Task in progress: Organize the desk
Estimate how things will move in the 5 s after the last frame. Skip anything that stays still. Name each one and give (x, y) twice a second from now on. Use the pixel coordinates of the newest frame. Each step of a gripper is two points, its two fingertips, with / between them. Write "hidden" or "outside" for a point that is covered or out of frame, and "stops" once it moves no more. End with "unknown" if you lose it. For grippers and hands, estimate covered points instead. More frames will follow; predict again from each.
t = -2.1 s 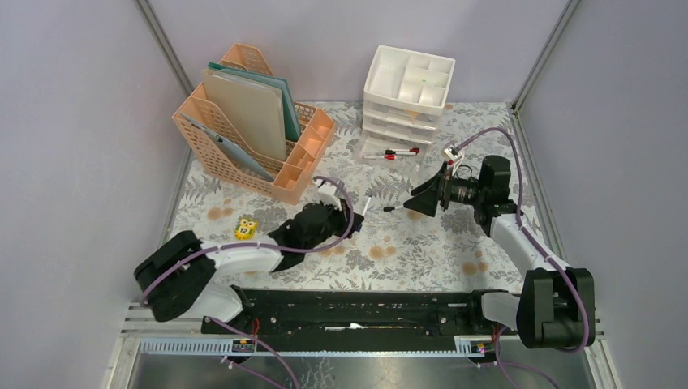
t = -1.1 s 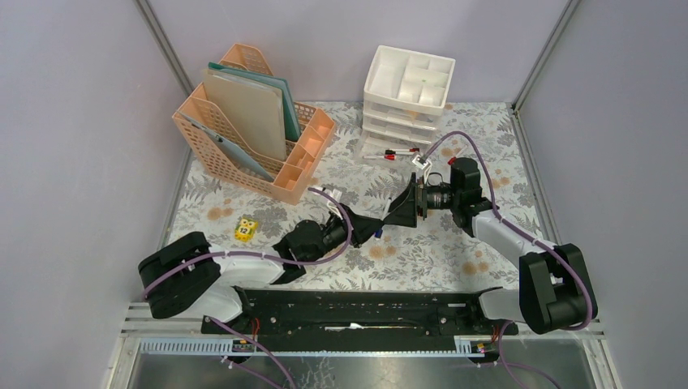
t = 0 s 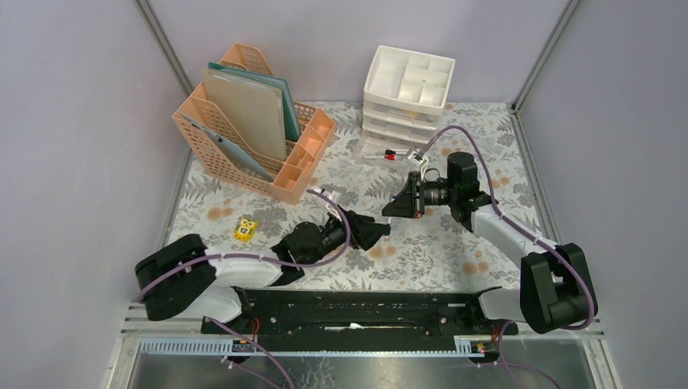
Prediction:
blue-capped white marker: (389, 217) (405, 171) hidden hidden hidden (405, 148) stops
black-capped white marker: hidden (400, 206) (400, 206) (400, 206) (400, 206) (400, 206) (400, 206) (399, 204) (398, 186) (390, 148) (384, 129)
robot's left gripper: (375, 218)/(389, 225) (326, 216)/(353, 222) (306, 224)/(334, 230) stops
robot's right gripper: (382, 212)/(382, 211) (395, 170)/(396, 168) (401, 132)/(402, 131) (393, 147)/(406, 129) (387, 193)/(395, 170) (405, 215)/(402, 191) (406, 211)/(402, 197) (404, 204)/(404, 204) (405, 198)/(405, 198) (405, 148)/(405, 148) (404, 141)/(408, 127)

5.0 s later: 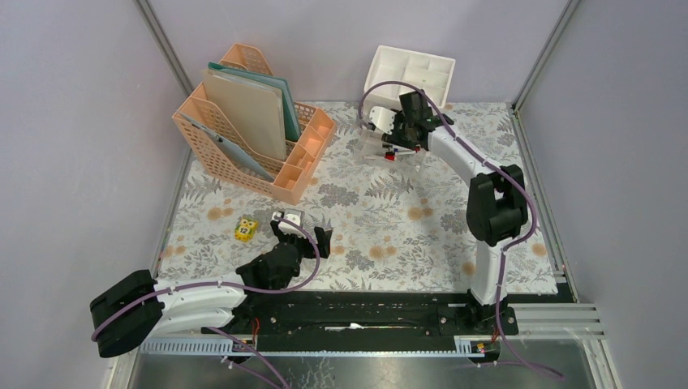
red-capped white marker: (458, 154) hidden (458, 154) (458, 154) (458, 154) (459, 155) (461, 157) (463, 165) (466, 169) (441, 152) (408, 149)
robot's right gripper: (404, 141)/(408, 127) (398, 167)/(409, 143) (436, 160)/(459, 146) (456, 145)/(482, 151) (460, 146)/(476, 152) (459, 151)/(469, 155) (460, 152)/(468, 155) (464, 164)/(465, 164) (466, 166)/(466, 166) (433, 146)/(433, 146) (402, 146)/(402, 146)

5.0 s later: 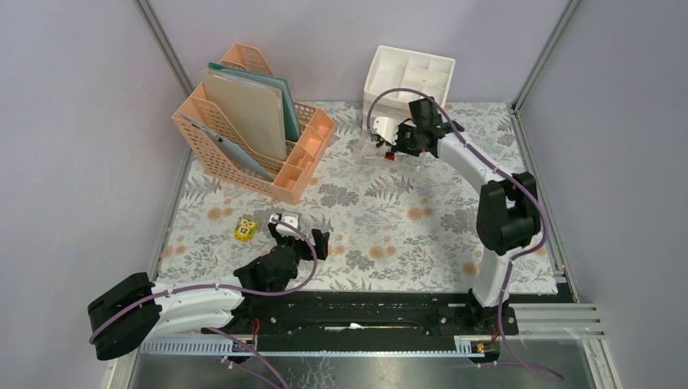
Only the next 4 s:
clear plastic drawer: (391, 153) (391, 153) (392, 152) (392, 151) (393, 147) (396, 141) (398, 134) stops
robot's left gripper: (300, 226)/(328, 232) (299, 227)/(327, 232) (307, 216)/(335, 221) (306, 209)/(333, 215) (294, 209)/(321, 214) (288, 209)/(315, 213) (289, 208)/(315, 213) (292, 169)/(325, 176) (282, 106)/(317, 109)
robot's right gripper: (402, 146)/(402, 146) (402, 150)/(407, 133) (417, 163)/(437, 134) (400, 206)/(407, 185) (393, 173)/(393, 173) (399, 148)/(401, 145) (396, 158)/(402, 146) (425, 156)/(450, 127) (449, 126)/(487, 106)

